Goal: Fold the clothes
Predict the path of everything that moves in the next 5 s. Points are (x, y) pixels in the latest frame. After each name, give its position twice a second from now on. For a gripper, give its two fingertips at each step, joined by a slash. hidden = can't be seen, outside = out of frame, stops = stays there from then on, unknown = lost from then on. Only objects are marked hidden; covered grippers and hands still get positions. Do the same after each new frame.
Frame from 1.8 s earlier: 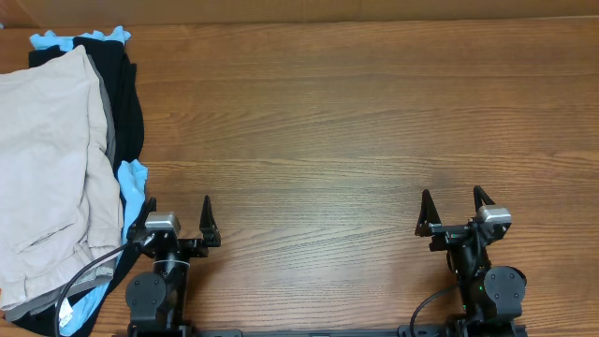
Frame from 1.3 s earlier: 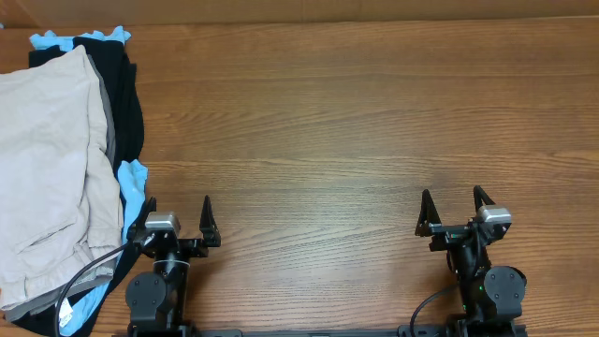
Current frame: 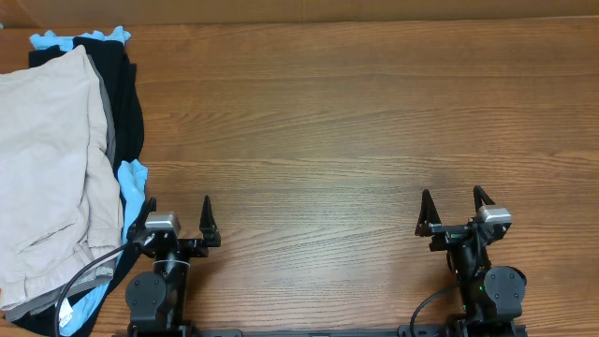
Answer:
robot's left gripper: (155, 200)/(205, 197) (155, 200)/(205, 197) (155, 200)/(205, 197) (155, 200)/(205, 197) (158, 196)/(209, 196) (156, 192)/(207, 193) (152, 182)/(204, 182) (151, 135)/(204, 134) (153, 124)/(206, 127) (95, 184)/(148, 170) (68, 208)/(112, 183)
robot's right gripper: (426, 191)/(474, 188) (426, 191)/(474, 188) (426, 191)/(475, 188) (426, 191)/(474, 188) (429, 189)/(477, 185) (431, 186)/(481, 183) (432, 186)/(483, 182) (444, 157)/(502, 151) (392, 124)/(433, 114) (371, 132)/(400, 121) (371, 136)/(401, 127)

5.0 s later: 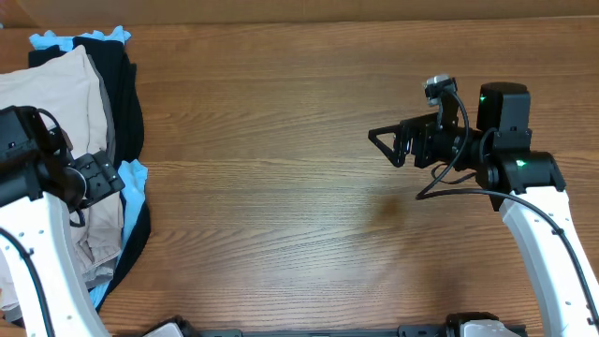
beige shorts: (52, 178) (52, 178) (52, 178) (52, 178) (52, 178) (52, 178) (52, 178) (77, 162) (176, 123) (269, 120) (290, 125)
robot's left gripper: (68, 206)/(112, 182) (65, 214)/(107, 193) (69, 204)/(97, 192) (83, 208)/(87, 206) (71, 173)/(71, 173) (69, 191)/(101, 178) (86, 196)/(87, 196) (100, 162)/(100, 162) (271, 63)/(271, 63) (407, 113)/(407, 113) (379, 96)/(421, 119)
robot's right gripper: (371, 136)/(401, 126) (372, 136)/(403, 127) (375, 135)/(406, 127) (376, 134)/(408, 127) (376, 134)/(408, 127) (376, 137)/(408, 131) (376, 137)/(408, 131) (378, 136)/(407, 131) (430, 130)/(457, 138) (478, 141)/(504, 159) (483, 140)/(513, 158)

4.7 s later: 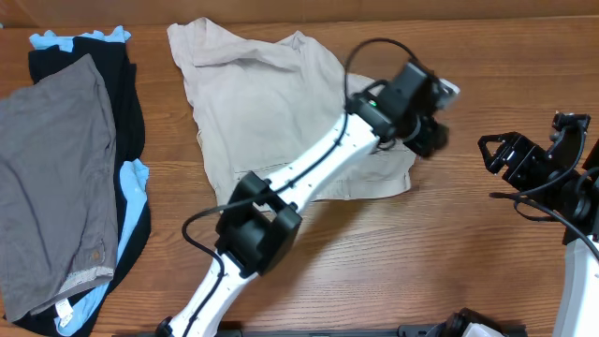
beige shorts: (290, 125) (290, 125) (290, 125) (290, 125) (290, 125) (290, 125) (292, 124) (297, 120) (311, 114) (339, 90) (365, 89)
robot's left gripper: (423, 125)/(448, 143) (278, 68)/(326, 78) (242, 116)/(288, 120) (188, 161)/(241, 153) (202, 206)/(241, 196) (218, 207)/(234, 202) (222, 203)/(235, 199) (231, 188)/(232, 188) (230, 163)/(231, 163) (228, 68)/(228, 68) (172, 28)/(172, 28)
robot's right gripper: (481, 141)/(510, 160) (457, 142)/(487, 158) (410, 159)/(441, 170) (396, 166)/(426, 176) (385, 169)/(414, 177) (386, 171)/(411, 179) (386, 170)/(409, 177) (395, 180)/(397, 180) (398, 191)/(399, 191) (467, 94)/(469, 95) (545, 57)/(547, 57)

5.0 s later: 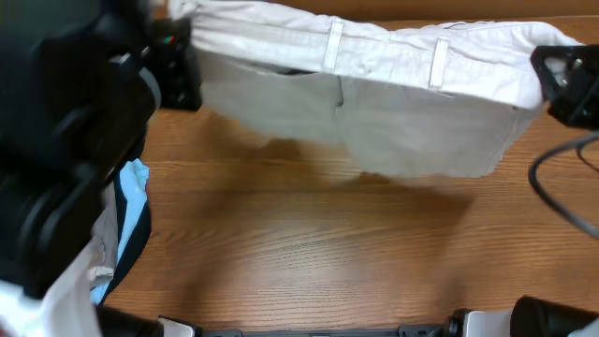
beige shorts: (365, 89) (358, 125) (351, 161) (340, 135) (335, 120) stops
robot's left gripper: (172, 28)/(172, 28) (142, 110)/(142, 110) (205, 98)/(206, 98) (223, 36)/(235, 33) (201, 24)/(246, 14) (166, 50)/(226, 50) (205, 105)/(259, 112) (242, 172)/(284, 185) (258, 196)/(288, 206) (272, 185)/(300, 195) (283, 188)/(291, 191)
robot's right gripper: (545, 57)/(547, 57) (557, 118)/(558, 118) (475, 96)/(476, 96) (431, 53)/(432, 54) (418, 39)/(455, 54) (435, 60)/(478, 79) (440, 95)/(491, 117) (427, 122)/(475, 144) (428, 112)/(477, 133) (429, 104)/(477, 125) (429, 99)/(477, 120)

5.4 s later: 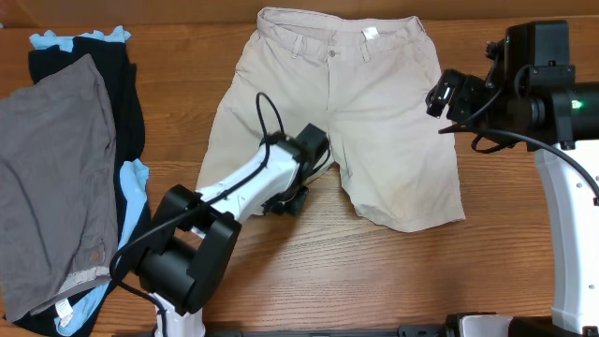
beige shorts: (335, 118) (335, 120) (335, 122) (335, 123) (335, 123) (335, 123) (346, 125) (366, 132) (394, 142) stops
robot's left gripper: (271, 205)/(271, 205) (281, 208)/(284, 209) (297, 219)/(327, 233) (263, 101)/(313, 111) (238, 67)/(289, 76) (222, 48)/(275, 57) (229, 62)/(278, 73) (234, 46)/(282, 57) (265, 56)/(305, 69) (279, 51)/(307, 78) (291, 71)/(299, 81)
robot's right gripper: (429, 99)/(477, 120) (429, 107)/(477, 128) (433, 107)/(482, 128) (439, 129)/(440, 130) (410, 176)/(410, 176) (402, 195)/(402, 195) (409, 195)/(409, 195) (469, 191)/(469, 191) (516, 165)/(533, 195) (502, 121)/(525, 148) (494, 120)/(518, 147)

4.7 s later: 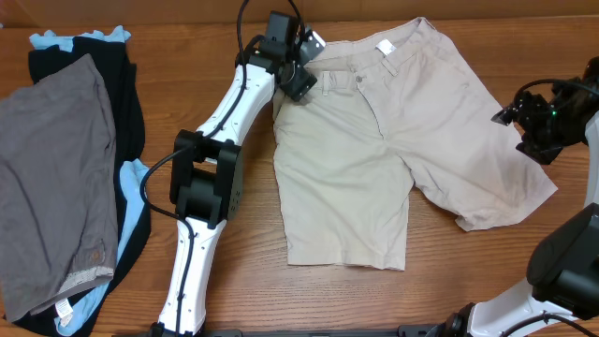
beige shorts: (394, 142) (394, 142) (324, 150) (315, 155) (315, 155) (315, 155) (315, 155) (324, 152) (351, 151) (358, 152) (358, 152)
robot's left gripper: (283, 59)/(306, 83) (289, 75)/(289, 75) (207, 135)/(208, 135) (195, 159)/(211, 158) (180, 130)/(208, 127) (148, 63)/(189, 56) (151, 58)/(193, 51) (150, 58)/(200, 51) (149, 58)/(202, 51) (152, 75)/(200, 69) (143, 105)/(201, 96)
robot's right gripper: (494, 120)/(518, 146) (493, 122)/(517, 148) (452, 128)/(480, 151) (403, 156)/(434, 175) (395, 154)/(429, 172) (373, 203)/(389, 210) (385, 234)/(385, 234) (408, 221)/(408, 222) (465, 193)/(466, 195) (475, 134)/(492, 152) (469, 184)/(493, 205)

